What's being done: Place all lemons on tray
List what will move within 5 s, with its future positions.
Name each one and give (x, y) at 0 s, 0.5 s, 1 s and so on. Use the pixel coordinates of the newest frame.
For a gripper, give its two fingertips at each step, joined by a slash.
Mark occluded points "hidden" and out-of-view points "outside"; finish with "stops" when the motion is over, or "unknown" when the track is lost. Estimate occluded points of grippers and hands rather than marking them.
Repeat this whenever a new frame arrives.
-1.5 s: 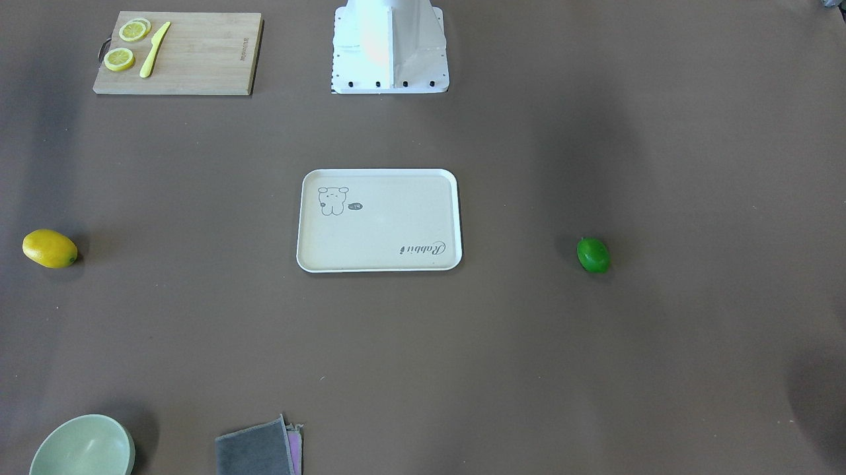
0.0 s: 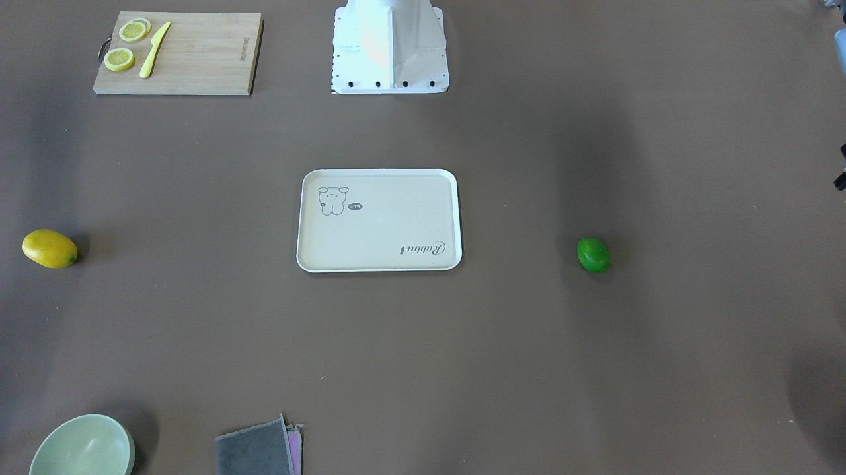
green lime: (594, 255) (594, 255) (594, 255) (592, 255) (587, 257) (548, 250) (488, 238) (444, 232) stops
robot's left gripper: outside/(837, 187) (756, 231)/(709, 207) (650, 246)/(609, 232) (621, 255)/(580, 247) (604, 254)/(566, 247) (579, 258)/(555, 253) (497, 248)/(474, 244) (455, 234)/(429, 228) (514, 240)/(472, 228) (611, 244)/(567, 222) (633, 239)/(589, 216)
robot's right gripper: outside outside (3, 215)/outside (3, 217)/outside (3, 217)/outside (3, 217)/outside (3, 217)/outside (3, 218)/outside (1, 220)/outside outside (49, 228)/(1, 264)

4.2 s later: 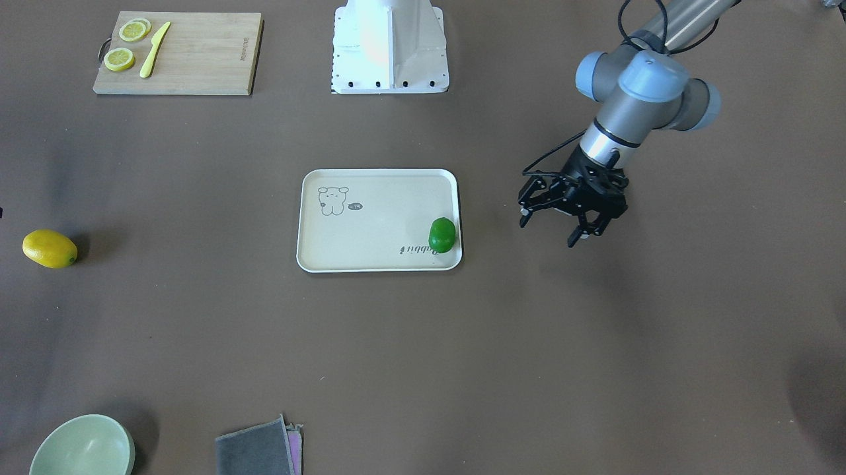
yellow lemon: (50, 248) (50, 248) (50, 248) (50, 248) (44, 253) (118, 252) (207, 247) (302, 239) (327, 239) (320, 243) (314, 247)
robot's left gripper: (566, 244)/(523, 227) (628, 241)/(585, 218) (634, 239)/(590, 216) (634, 239)/(591, 216) (633, 240)/(589, 217) (631, 240)/(588, 218) (630, 241)/(586, 218) (629, 240)/(585, 218) (628, 240)/(584, 218) (638, 240)/(595, 218) (755, 235)/(707, 210)
robot's right gripper: outside (16, 232)/outside (62, 224)/(18, 260) (65, 230)/(22, 265) (60, 245)/(27, 271) (93, 253)/(58, 274) (251, 236)/(220, 249) (340, 228)/(308, 237) (344, 229)/(299, 242) (253, 249)/(205, 267) (77, 244)/(23, 271)

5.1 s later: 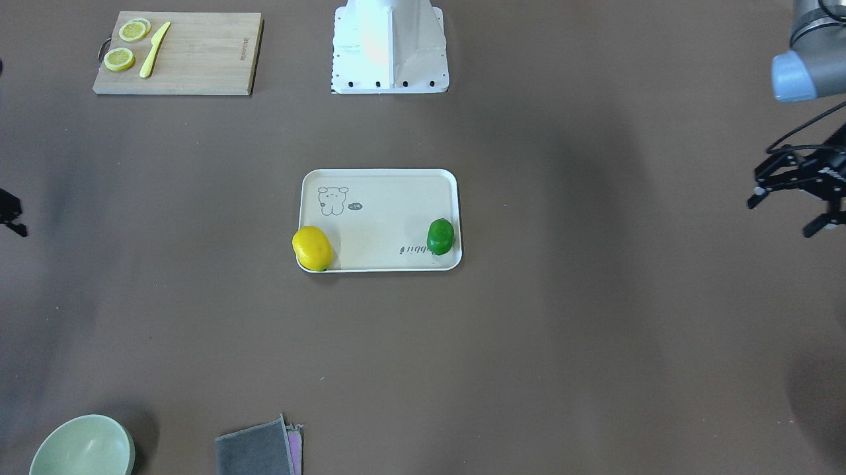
robot's left gripper: (797, 232)/(747, 206) outside outside outside outside outside outside stops
robot's right gripper: (28, 240)/outside outside outside outside outside outside outside outside stops

